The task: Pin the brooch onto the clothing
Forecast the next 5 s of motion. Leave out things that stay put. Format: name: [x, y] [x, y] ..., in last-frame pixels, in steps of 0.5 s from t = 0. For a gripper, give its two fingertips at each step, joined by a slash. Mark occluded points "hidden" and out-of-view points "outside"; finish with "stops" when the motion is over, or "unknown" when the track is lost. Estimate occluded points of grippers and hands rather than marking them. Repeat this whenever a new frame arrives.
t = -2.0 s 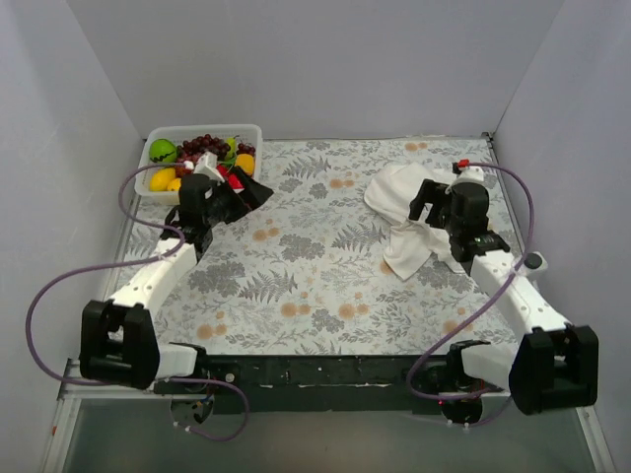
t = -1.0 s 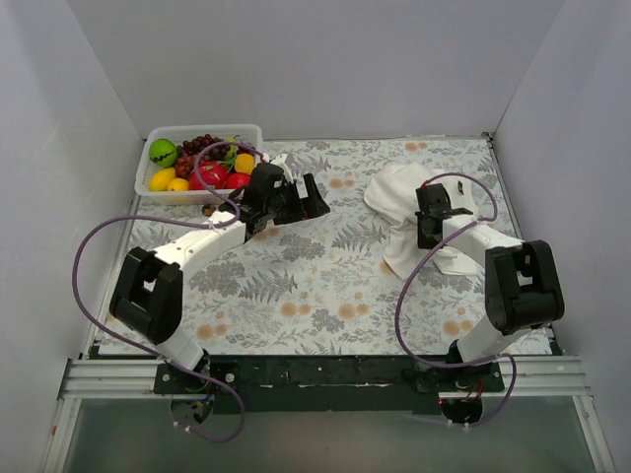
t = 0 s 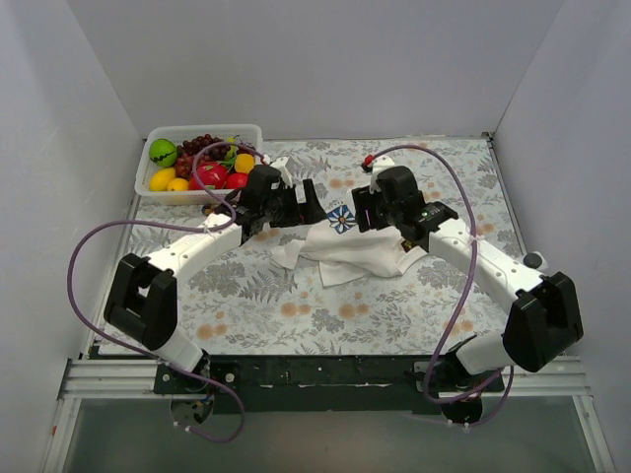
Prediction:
white T-shirt with daisy print: [357, 237] [362, 233] [364, 224] [367, 206] [356, 241] [354, 229] [354, 225] [354, 224] [356, 224] [357, 216] [357, 214]
robot's left gripper: [297, 219]/[326, 215] [289, 260]/[317, 257] [309, 245]/[310, 245] [312, 155]/[313, 156] [329, 137]/[330, 138] [301, 167]/[325, 156] [271, 228]/[297, 215] [255, 265]/[279, 253] [292, 239]/[293, 238] [297, 166]/[298, 166] [296, 172]/[297, 171]
robot's right gripper: [356, 219]/[376, 212] [386, 269]/[404, 267] [382, 261]/[382, 261] [437, 151]/[437, 151] [436, 119]/[436, 119] [374, 92]/[399, 88] [387, 184]/[414, 182] [385, 243]/[410, 243] [384, 256]/[408, 256] [375, 279]/[398, 280] [367, 277]/[383, 281]

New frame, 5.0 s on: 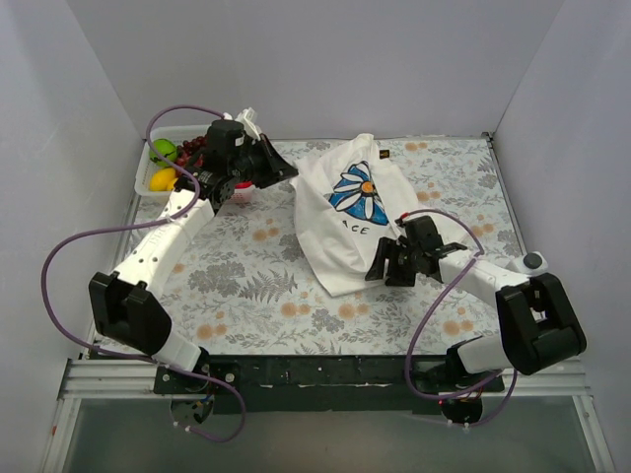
white T-shirt with daisy print: [357, 214] [351, 211] [333, 229] [317, 271] [317, 279] [317, 279] [319, 272] [328, 239] [316, 259] [314, 264] [314, 264]
robot's left gripper: [296, 172]/[297, 171] [291, 166]/[292, 165] [280, 145]/[281, 145] [285, 175]/[286, 175] [258, 207]/[259, 207] [259, 211]/[260, 210] [261, 210]/[262, 209] [269, 133]/[270, 132] [266, 220]/[267, 219] [264, 233]/[265, 232] [262, 230]/[263, 229]
robot's right gripper: [366, 278]/[385, 283] [380, 255]/[380, 255] [395, 196]/[395, 196] [365, 219]/[380, 212] [365, 249]/[371, 248] [364, 243]/[374, 242] [367, 241]/[367, 241] [407, 133]/[407, 133] [350, 249]/[351, 248] [333, 254]/[345, 243] [349, 283]/[362, 277]

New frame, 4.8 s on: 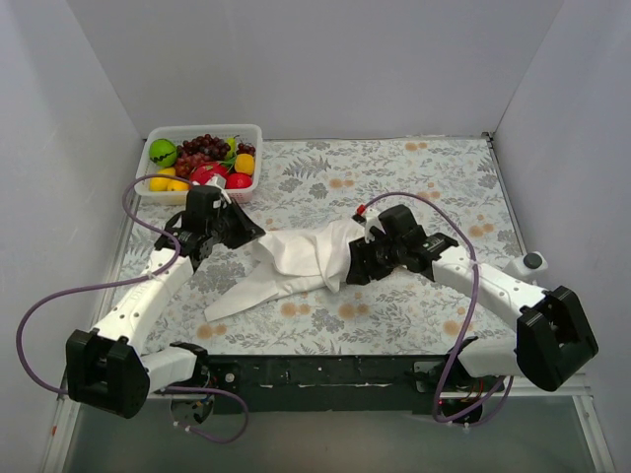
robot's left gripper: [262, 232]/[263, 231] [264, 229]/[265, 228] [265, 231]/[266, 230] [265, 231]/[266, 230] [265, 230]/[267, 229] [267, 217]/[268, 217] [266, 222]/[267, 221] [266, 227]/[267, 226] [266, 229]/[267, 228] [265, 229]/[267, 228] [260, 209]/[261, 208]
robot's right gripper: [346, 280]/[358, 274] [360, 268]/[375, 264] [348, 256]/[361, 248] [353, 266]/[366, 261] [344, 260]/[352, 255] [324, 239]/[325, 238] [312, 245]/[321, 242] [324, 256]/[332, 254] [326, 268]/[335, 267] [324, 271]/[324, 271] [347, 203]/[347, 203]

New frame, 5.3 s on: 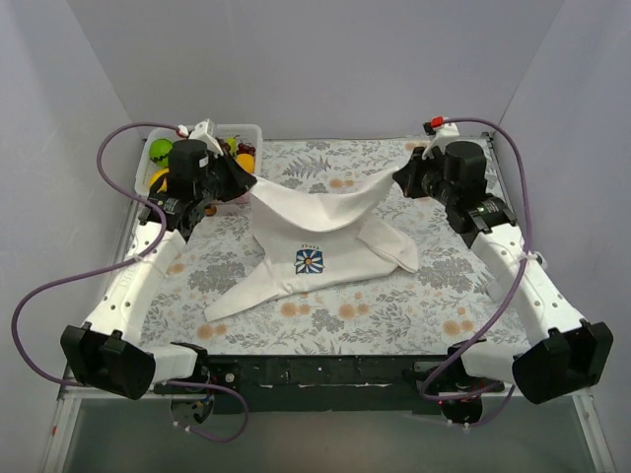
white T-shirt with daisy print: [318, 241] [323, 222] [339, 164] [349, 213] [327, 194] [395, 104] [366, 209] [344, 228] [357, 144] [370, 157] [367, 252]
robot's left gripper: [253, 179]/[254, 178] [246, 126]/[247, 125] [195, 47]/[196, 47] [187, 43]/[188, 44] [243, 52]/[245, 51] [187, 12]/[189, 12] [209, 39]/[211, 39] [259, 68]/[261, 67] [232, 32]/[234, 32] [207, 53]/[208, 53] [235, 85]/[236, 85]
robot's right gripper: [394, 175]/[394, 175] [417, 138]/[417, 138] [525, 84]/[525, 84] [501, 93]/[501, 93] [440, 71]/[440, 71] [576, 70]/[576, 70] [568, 90]/[568, 90] [444, 94]/[444, 94] [497, 49]/[497, 49] [555, 99]/[555, 99] [550, 117]/[550, 117]

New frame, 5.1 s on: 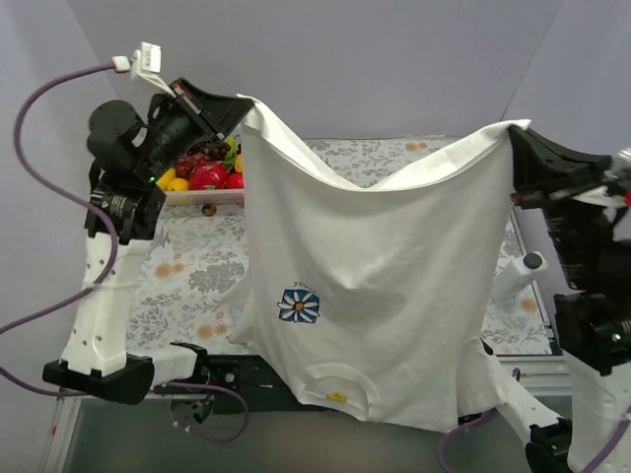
white T-shirt with daisy print: [367, 271] [341, 288] [343, 284] [348, 269] [352, 262] stops
robot's left gripper: [249, 99]/[250, 98] [277, 152]/[278, 151] [287, 157]/[288, 156] [286, 152]/[287, 151] [278, 150]/[287, 133] [269, 146]/[282, 123] [243, 203]/[266, 186] [239, 260]/[260, 246] [245, 266]/[261, 259] [253, 259]/[258, 257] [238, 265]/[239, 265]
robot's right gripper: [512, 121]/[512, 121] [430, 184]/[430, 184] [436, 164]/[436, 164] [427, 141]/[427, 141] [420, 130]/[424, 132] [423, 135]/[437, 143] [372, 227]/[389, 228] [372, 263]/[390, 263] stops

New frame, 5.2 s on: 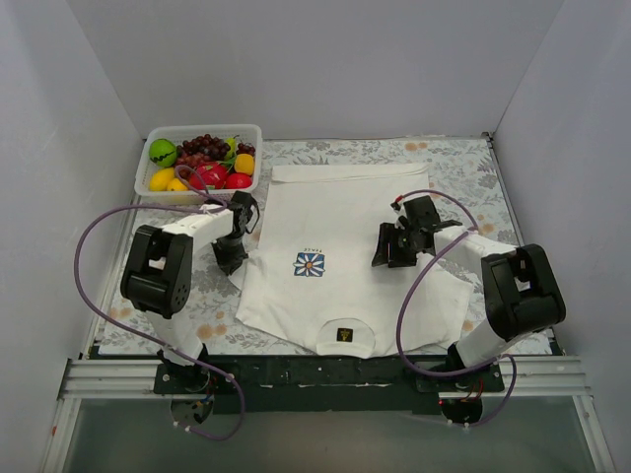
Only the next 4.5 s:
robot's left gripper: [226, 274]/[228, 273] [208, 264]/[209, 264] [182, 260]/[209, 259] [222, 278]/[223, 277] [226, 288]/[228, 287] [204, 284]/[205, 284] [220, 242]/[221, 242] [275, 271]/[276, 271] [273, 289]/[274, 288] [265, 258]/[281, 256]
robot's right gripper: [374, 263]/[389, 265] [376, 261]/[390, 263] [377, 259]/[392, 261] [381, 258]/[396, 260] [381, 258]/[396, 260] [382, 258]/[396, 259] [384, 260]/[400, 260] [358, 273]/[372, 269] [359, 296]/[373, 291] [356, 284]/[371, 279]

